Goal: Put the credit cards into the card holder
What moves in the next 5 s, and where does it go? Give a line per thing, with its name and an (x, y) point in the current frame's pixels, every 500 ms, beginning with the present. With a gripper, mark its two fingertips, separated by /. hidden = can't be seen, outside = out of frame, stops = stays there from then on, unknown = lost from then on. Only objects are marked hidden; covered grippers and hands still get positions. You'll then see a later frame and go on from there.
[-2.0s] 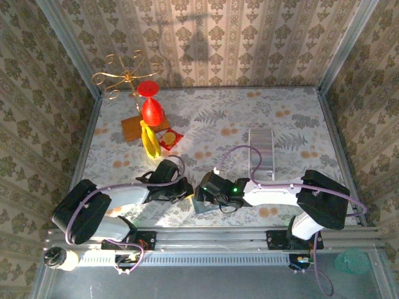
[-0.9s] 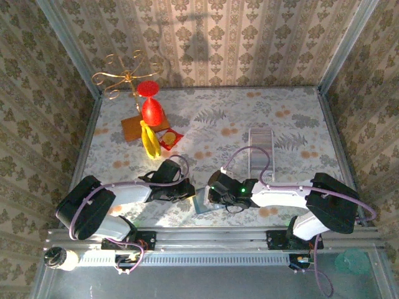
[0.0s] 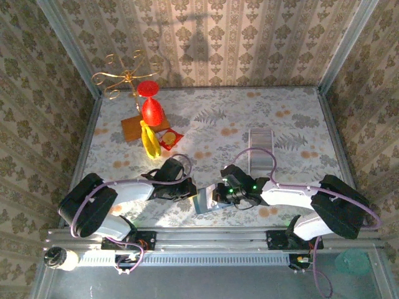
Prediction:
white credit card: (212, 196) (213, 197) (211, 199) (209, 199) (207, 200) (205, 200) (204, 203) stops
robot's left gripper: (197, 193)/(197, 193) (197, 193)/(197, 193) (196, 193)/(196, 193) (188, 194)/(193, 192) (185, 201)/(187, 200) (186, 201)/(187, 201) (187, 201)/(188, 200) stops
robot's right gripper: (214, 198)/(214, 198) (214, 199)/(214, 199) (212, 200)/(212, 200) (212, 201)/(212, 201) (210, 202)/(210, 202) (207, 201)/(207, 201) (207, 204)/(207, 204) (202, 204)/(209, 205) (208, 205)/(214, 205) (203, 209)/(205, 209) (216, 203)/(216, 203)

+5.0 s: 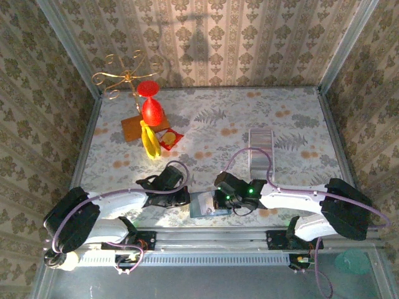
white credit card: (206, 204) (204, 204) (200, 205) stops
robot's left gripper: (189, 200)/(189, 200) (189, 200)/(189, 200) (189, 200)/(189, 200) (186, 202)/(189, 201) (182, 203)/(189, 201) (184, 204)/(189, 203) (185, 204)/(187, 204) (186, 204)/(187, 204) (180, 204)/(181, 204) (165, 203)/(166, 203) (161, 204)/(164, 202)
robot's right gripper: (216, 203)/(216, 203) (214, 204)/(214, 204) (207, 206)/(207, 206) (203, 205)/(203, 205) (214, 207)/(222, 207) (212, 208)/(222, 208) (203, 206)/(214, 206) (195, 205)/(205, 205) (189, 204)/(198, 205) (179, 206)/(187, 206) (170, 205)/(179, 203)

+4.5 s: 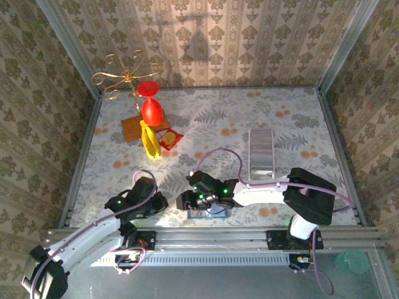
white credit card: hidden hidden hidden hidden hidden hidden hidden hidden hidden (245, 175) (223, 198)
robot's left gripper: (165, 203)/(166, 203) (161, 204)/(164, 202) (176, 202)/(183, 201) (182, 199)/(192, 198) (181, 197)/(191, 196) (178, 197)/(188, 195) (178, 197)/(186, 196) (180, 198)/(187, 196) (181, 198)/(188, 197) (184, 202)/(192, 201) (186, 207)/(196, 207)
robot's right gripper: (178, 206)/(187, 206) (170, 205)/(179, 203) (216, 182)/(225, 168) (262, 179)/(267, 160) (261, 176)/(263, 157) (260, 175)/(260, 155) (261, 173)/(260, 161) (262, 171)/(261, 166) (263, 171)/(263, 171) (249, 174)/(249, 174) (226, 196)/(226, 196)

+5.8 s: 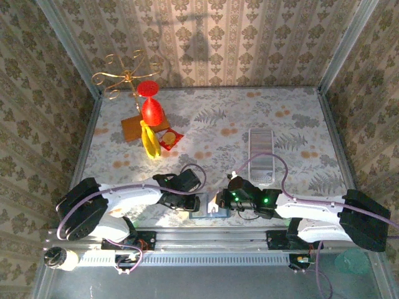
white credit card: (213, 202) (214, 201) (213, 201) (212, 203) (211, 204) (209, 205) (207, 206) (207, 206) (204, 205) stops
robot's right gripper: (217, 200)/(217, 200) (218, 198)/(218, 198) (216, 197)/(216, 197) (216, 198)/(216, 198) (214, 201)/(214, 201) (214, 204)/(214, 204) (211, 203)/(211, 203) (209, 204)/(214, 205) (207, 204)/(208, 204) (210, 202)/(215, 202) (220, 208)/(228, 209)

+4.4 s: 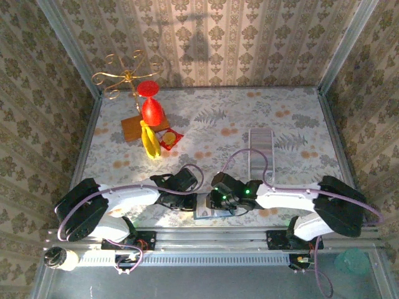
robot's right gripper: (208, 204)/(213, 204) (220, 207)/(227, 208) (215, 207)/(224, 208) (207, 204)/(215, 205) (206, 205)/(212, 206) (203, 205)/(208, 206) (191, 204)/(196, 204) (200, 201)/(207, 201) (215, 211)/(225, 212) (214, 211)/(225, 212) (205, 208)/(216, 209)

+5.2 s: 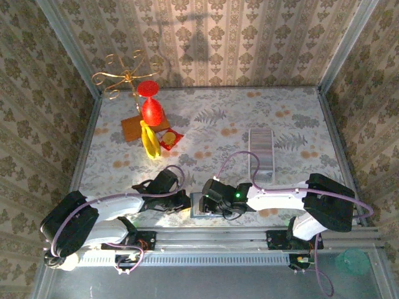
robot's left gripper: (191, 205)/(191, 205) (191, 205)/(191, 205) (190, 205)/(190, 205) (187, 202)/(187, 201) (179, 193)/(180, 193) (168, 191)/(170, 190) (178, 194)/(184, 193) (181, 193)/(188, 191) stops
robot's right gripper: (203, 207)/(214, 209) (198, 204)/(208, 205) (194, 203)/(204, 204) (193, 202)/(202, 203) (190, 203)/(198, 204) (178, 204)/(186, 202) (227, 180)/(233, 165) (260, 176)/(263, 159) (260, 173)/(260, 156) (261, 171)/(260, 160) (262, 169)/(262, 164)

